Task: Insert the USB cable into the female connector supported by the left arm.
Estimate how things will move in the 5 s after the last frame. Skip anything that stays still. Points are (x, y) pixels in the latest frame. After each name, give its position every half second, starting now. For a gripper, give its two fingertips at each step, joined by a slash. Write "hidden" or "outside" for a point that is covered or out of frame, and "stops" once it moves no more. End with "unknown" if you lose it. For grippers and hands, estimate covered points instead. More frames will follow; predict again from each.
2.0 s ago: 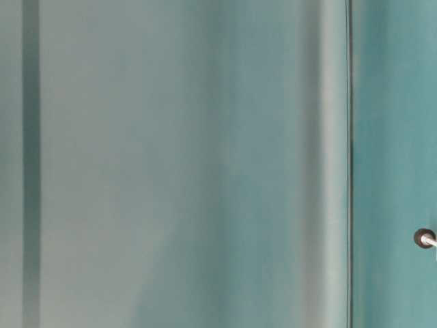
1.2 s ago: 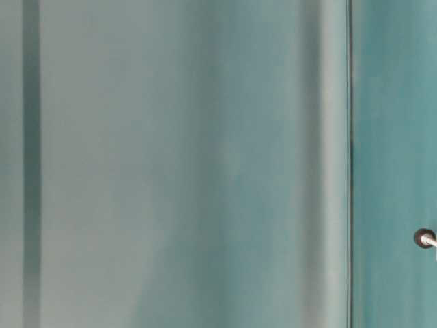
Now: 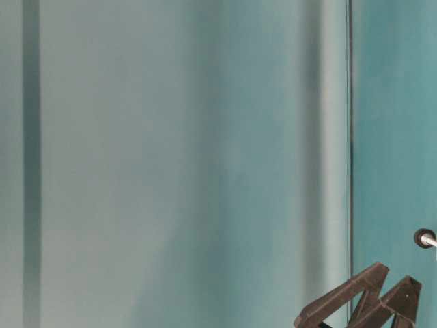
left gripper: (383, 265)/(414, 279) (410, 301)/(436, 324) (415, 301)/(436, 327) (418, 297)/(436, 327) (423, 298)/(436, 327) (425, 299)/(436, 327) (425, 299)/(436, 327) (432, 303)/(436, 327) (436, 294)/(436, 318) (436, 275)/(436, 302) (436, 266)/(436, 292)
right gripper: outside outside outside outside outside outside outside outside (436, 34)/(436, 37) (436, 61)/(436, 63) (436, 86)/(436, 88)

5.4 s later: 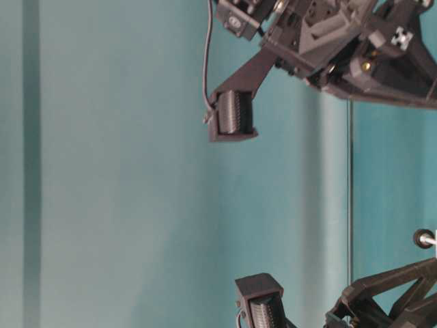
black USB cable with silver plug: hidden (436, 154) (425, 138) hidden hidden hidden hidden hidden hidden hidden hidden
right gripper: (436, 104)/(436, 106) (436, 130)/(436, 132) (428, 169)/(424, 171) (431, 179)/(429, 181) (436, 168)/(436, 171) (436, 167)/(436, 169) (436, 177)/(436, 179) (436, 185)/(436, 187) (436, 192)/(436, 194) (436, 193)/(436, 195) (436, 189)/(436, 191)

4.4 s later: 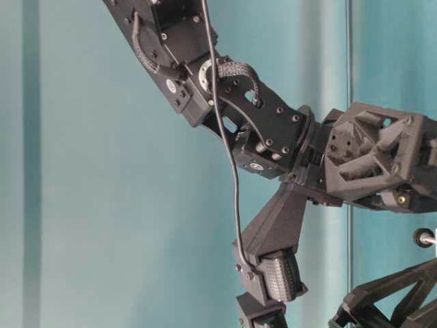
right gripper: (436, 194)/(436, 196) (436, 187)/(436, 189) (436, 197)/(436, 199) (436, 201)/(436, 203) (436, 206)/(436, 208) (436, 213)/(436, 215) (436, 210)/(436, 212) (436, 204)/(436, 206) (436, 213)/(436, 215) stops

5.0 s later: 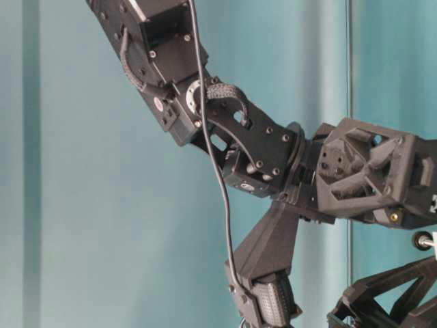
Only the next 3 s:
connector vise with black knob: (425, 242) (425, 252) (425, 254) (426, 248) (427, 243) stops
left gripper: (436, 258)/(436, 283) (436, 262)/(436, 287) (436, 262)/(436, 287) (436, 267)/(436, 296) (429, 286)/(436, 313) (418, 308)/(436, 327) outside
right gripper: (436, 216)/(436, 218) (436, 228)/(436, 230) (436, 227)/(436, 229) (436, 226)/(436, 228) (436, 203)/(436, 207) (427, 157)/(424, 164) (414, 139)/(407, 144)

